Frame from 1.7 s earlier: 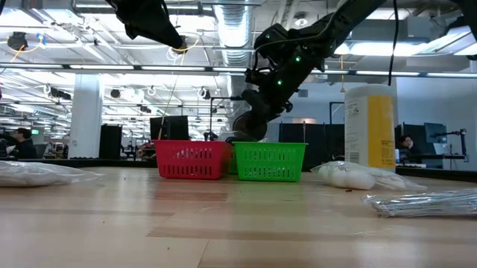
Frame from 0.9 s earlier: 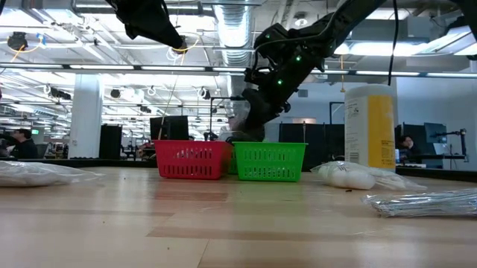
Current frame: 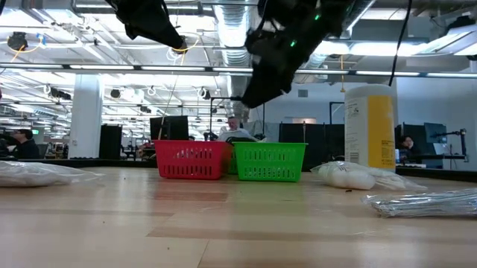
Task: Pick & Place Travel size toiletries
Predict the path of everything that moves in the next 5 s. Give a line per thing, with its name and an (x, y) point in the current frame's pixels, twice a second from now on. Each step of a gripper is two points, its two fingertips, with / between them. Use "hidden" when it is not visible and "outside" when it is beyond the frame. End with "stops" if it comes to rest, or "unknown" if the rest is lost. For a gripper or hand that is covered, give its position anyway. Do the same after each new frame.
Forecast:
slim silver plastic packet: (426, 204) (426, 204) (426, 204) (426, 204) (426, 204) (427, 204) (428, 205) (404, 178) (366, 140) (301, 97) (273, 116)
robot's left gripper: (181, 46)/(182, 45) (181, 47)/(182, 45) (181, 46)/(182, 45) (182, 45)/(183, 44) (183, 44)/(184, 42) (184, 43)/(184, 42) (184, 43)/(185, 41) (184, 42)/(185, 41) (187, 40)/(188, 38) (202, 59)/(202, 57) (204, 65)/(205, 64)
robot's right gripper: (241, 105)/(247, 109) (286, 90)/(285, 98) (383, 103)/(361, 115) (461, 128)/(422, 133) outside/(432, 185) outside/(432, 189) outside/(451, 216) (465, 224)/(452, 219) (396, 144)/(390, 144) (319, 110)/(317, 110) (285, 123)/(285, 123)

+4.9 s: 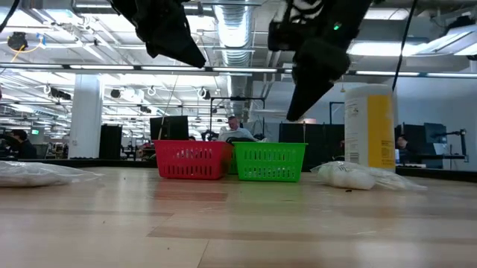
slim silver plastic packet: (275, 115) (267, 120) (262, 123) hidden hidden hidden hidden hidden hidden hidden hidden
clear bag of white cotton: (361, 176) (361, 176) (361, 176) (361, 176) (361, 176) (361, 176) (361, 176) (357, 176) (351, 176) stops
robot's right gripper: (290, 121)/(290, 121) (276, 131)/(277, 130) (270, 129)/(271, 128) (277, 128)/(276, 127) (324, 133)/(318, 129) (360, 139)/(356, 137) (381, 159)/(379, 160) (386, 176)/(389, 180) (386, 183)/(390, 189) (379, 183)/(383, 190) (381, 185)/(381, 186)

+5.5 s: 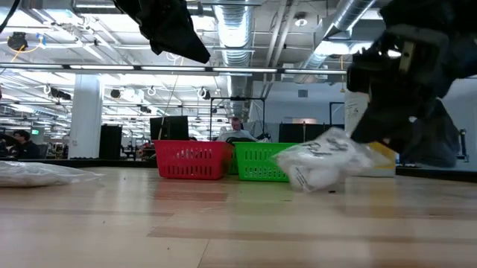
clear bag of white cotton: (328, 159) (325, 124) (293, 77) (276, 78) (265, 91) (254, 105) (240, 121) (236, 129) (236, 134) (235, 140) (235, 140)
robot's left gripper: (208, 60)/(209, 59) (209, 59)/(210, 58) (209, 59)/(210, 57) (210, 58)/(211, 56) (212, 56)/(213, 54) (214, 54)/(215, 52) stops
robot's right gripper: (353, 144)/(353, 144) (328, 92)/(328, 92) (305, 43)/(305, 43) (280, 55)/(280, 55) (268, 67)/(268, 67) (258, 83)/(258, 83) (239, 105)/(239, 105) (241, 117)/(241, 117) (240, 124)/(240, 124) (241, 127)/(241, 127) (241, 130)/(243, 132)

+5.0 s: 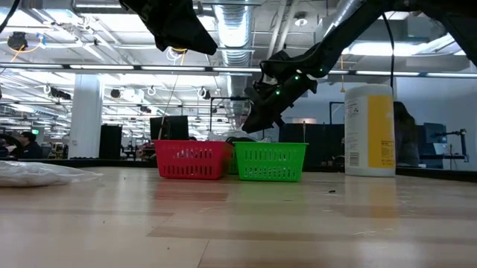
clear Vanity Pack bag: (37, 174) (37, 174) (37, 174) (37, 174) (37, 174) (37, 174) (37, 174) (32, 169) (42, 137) (80, 74) (108, 43)
robot's left gripper: (215, 52)/(216, 50) (215, 52)/(216, 51) (205, 65)/(205, 64) (140, 102)/(137, 100) (75, 140)/(60, 134) (45, 147)/(13, 140) (31, 182)/outside (11, 179)/(8, 179) (20, 136)/(19, 136) (81, 53)/(80, 53) (119, 18)/(119, 18)
robot's right gripper: (241, 130)/(243, 132) (245, 126)/(252, 131) (239, 110)/(245, 116) (238, 110)/(242, 116) (229, 102)/(231, 110) (228, 101)/(230, 108) (227, 101)/(230, 108) (228, 101)/(230, 108) (228, 101)/(229, 108) (224, 98)/(225, 105) (211, 86)/(211, 93)

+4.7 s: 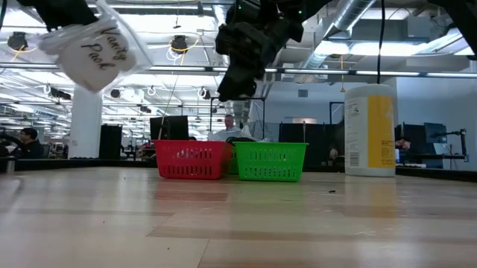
clear Vanity Pack bag: (95, 49) (118, 39) (141, 29) (148, 17) (147, 15) (149, 17) (159, 27) (192, 68) (212, 88) (227, 102) (236, 116)
robot's left gripper: (99, 32)/(98, 31) (127, 7)/(127, 7) (141, 4)/(141, 3) outside outside outside (163, 4)/outside stops
robot's right gripper: (219, 94)/(219, 100) (207, 81)/(207, 89) (201, 50)/(198, 59) (192, 16)/(189, 27) (188, 12)/(186, 19) (189, 17)/(189, 17) (195, 26)/(195, 26) (212, 60)/(212, 60) (225, 80)/(225, 80) (233, 89)/(233, 89) (234, 108)/(234, 108)

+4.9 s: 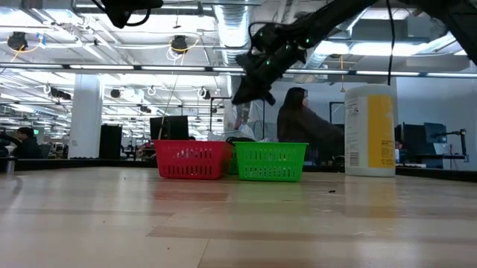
clear Vanity Pack bag: (236, 115) (236, 120) (237, 124) (238, 128) (238, 130) stops
robot's left gripper: (163, 4)/outside (163, 3)/outside (163, 3)/outside (163, 3)/outside (163, 3)/outside (163, 2)/outside (163, 3)/outside (163, 3)/outside (163, 3)/outside (164, 5)/outside (155, 15)/(153, 6)
robot's right gripper: (233, 103)/(233, 103) (234, 115)/(234, 115) (234, 115)/(234, 115) (235, 116)/(235, 116) (238, 128)/(238, 128) (238, 129)/(238, 129) (235, 128)/(237, 129) (232, 124)/(240, 130) (231, 114)/(238, 120) (223, 55)/(227, 63) (217, 20)/(219, 31)

